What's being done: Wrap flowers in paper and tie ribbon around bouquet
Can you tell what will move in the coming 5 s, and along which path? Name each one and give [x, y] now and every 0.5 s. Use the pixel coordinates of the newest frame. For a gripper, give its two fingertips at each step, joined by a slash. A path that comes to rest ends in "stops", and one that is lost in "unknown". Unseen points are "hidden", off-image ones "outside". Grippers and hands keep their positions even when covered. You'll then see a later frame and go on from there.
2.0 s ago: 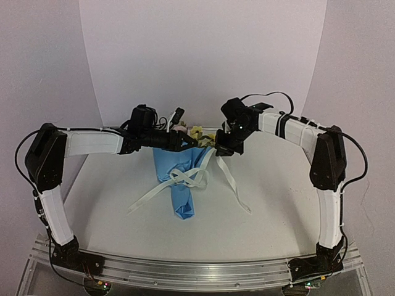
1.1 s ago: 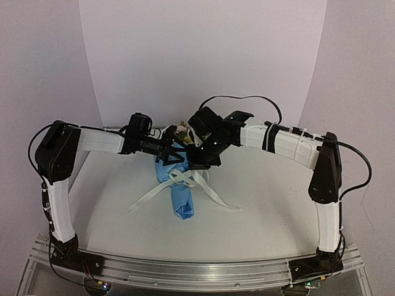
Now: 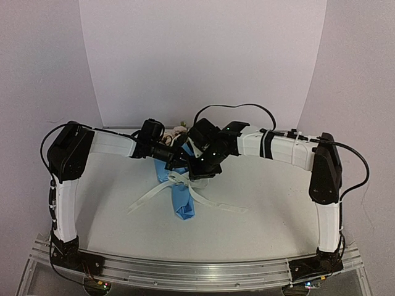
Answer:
white printed ribbon: [186, 189] [188, 184] [187, 184] [185, 183] [179, 186] [174, 187] [178, 188] [185, 190] [183, 190] [185, 191] [190, 193]
left gripper: [190, 160]/[188, 165] [195, 159]/[194, 161] [192, 159]/[191, 161] [184, 157]/[183, 159] [167, 169]/[167, 171] [154, 171]/[154, 173] [163, 174]/[162, 176] [179, 177]/[178, 179] [172, 178]/[172, 179] [174, 183]/[173, 185] [181, 184]/[180, 186]
right gripper: [189, 177]/[191, 179] [202, 173]/[205, 178] [200, 176]/[203, 182] [201, 174]/[203, 179] [200, 169]/[202, 172] [199, 168]/[201, 171] [199, 166]/[200, 170] [197, 164]/[199, 168] [198, 165]/[200, 169] [197, 166]/[199, 171] [199, 170]/[202, 179]

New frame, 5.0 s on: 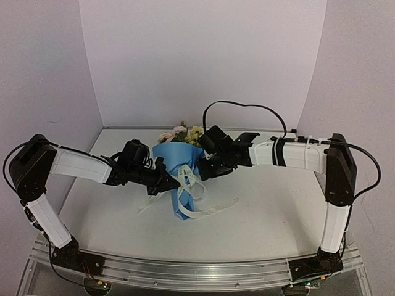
left gripper: [181, 184]/[180, 186] [181, 182]/[180, 184] [181, 182]/[180, 184] [176, 181]/[176, 183] [174, 179]/[172, 182] [177, 173]/[171, 179] [179, 170]/[172, 177] [179, 168]/[172, 174] [177, 160]/[174, 163] [170, 161]/[164, 165] [171, 164]/[163, 171]
right gripper: [199, 171]/[202, 180] [177, 195]/[185, 203] [175, 200]/[181, 207] [187, 199]/[191, 204] [198, 196]/[200, 200] [202, 199]/[203, 202] [200, 190]/[201, 193] [195, 180]/[196, 183] [187, 172]/[189, 176] [185, 175]/[186, 180] [182, 176]/[184, 180]

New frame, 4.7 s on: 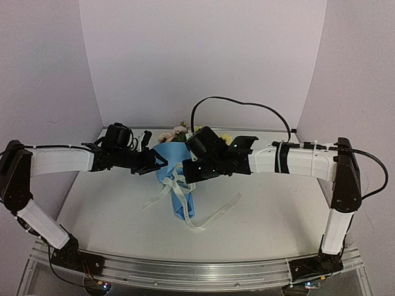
left gripper: [168, 163]/[160, 168] [172, 164]/[165, 172] [176, 166]/[169, 176] [177, 165]/[173, 172] [177, 163]/[175, 166] [171, 168]/[171, 170] [167, 168]/[167, 170] stops
right gripper: [185, 177]/[186, 182] [181, 175]/[183, 179] [178, 173]/[180, 177] [177, 173]/[179, 177] [177, 173]/[179, 177] [181, 174]/[186, 183] [182, 166]/[188, 172] [177, 168]/[184, 172] [178, 170]/[186, 174] [181, 170]/[190, 176] [184, 171]/[193, 177]

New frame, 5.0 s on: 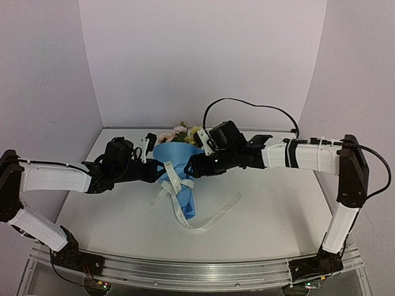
left gripper: [166, 169]/[165, 171] [167, 168]/[166, 171] [168, 167]/[167, 170] [171, 165]/[171, 171] [173, 170]/[173, 172] [176, 169]/[176, 171] [175, 163]/[174, 164] [171, 159]/[170, 161] [167, 158]/[167, 160] [165, 157]/[164, 159] [164, 157]/[163, 158]
right gripper: [184, 171]/[193, 177] [179, 173]/[188, 179] [174, 176]/[183, 181] [173, 171]/[180, 176] [171, 159]/[174, 162] [171, 154]/[173, 157] [172, 160]/[178, 164] [171, 171]/[181, 177] [167, 183]/[176, 188] [166, 197]/[175, 201] [169, 195]/[179, 199]

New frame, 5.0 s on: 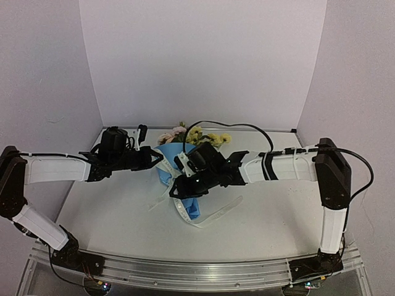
left gripper: [164, 157]/[163, 158] [163, 157]/[162, 158] [163, 156]/[162, 158] [163, 156]/[162, 158] [162, 156]/[162, 158] [164, 159]/[164, 161] [166, 162]/[166, 164] [167, 163]/[166, 165] stops
right gripper: [169, 195]/[179, 199] [169, 200]/[178, 203] [175, 198]/[182, 201] [182, 195]/[187, 197] [189, 192]/[191, 194] [186, 187]/[188, 190] [182, 182]/[185, 185] [183, 178]/[186, 181] [185, 173]/[189, 177] [183, 173]/[187, 177] [179, 175]/[184, 178]

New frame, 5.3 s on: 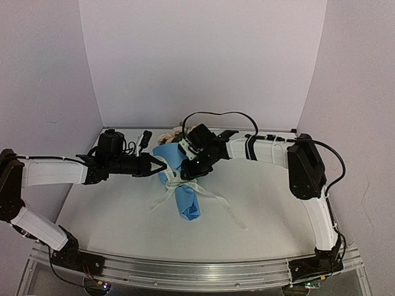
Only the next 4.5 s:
left gripper: [167, 166]/[166, 168] [166, 167]/[165, 169] [165, 171]/[165, 173] [167, 174]/[166, 175] [169, 173]/[169, 176] [170, 174]/[169, 177] [169, 174]/[169, 176] [168, 172]/[168, 174] [167, 172]/[167, 174] [166, 176]/[166, 178]
right gripper: [181, 177]/[185, 180] [186, 177]/[188, 179] [190, 175]/[193, 178] [191, 177]/[195, 180] [190, 182]/[194, 185] [184, 180]/[189, 182] [182, 177]/[186, 180] [182, 178]/[185, 180] [187, 178]/[189, 179] [193, 179]/[194, 181]

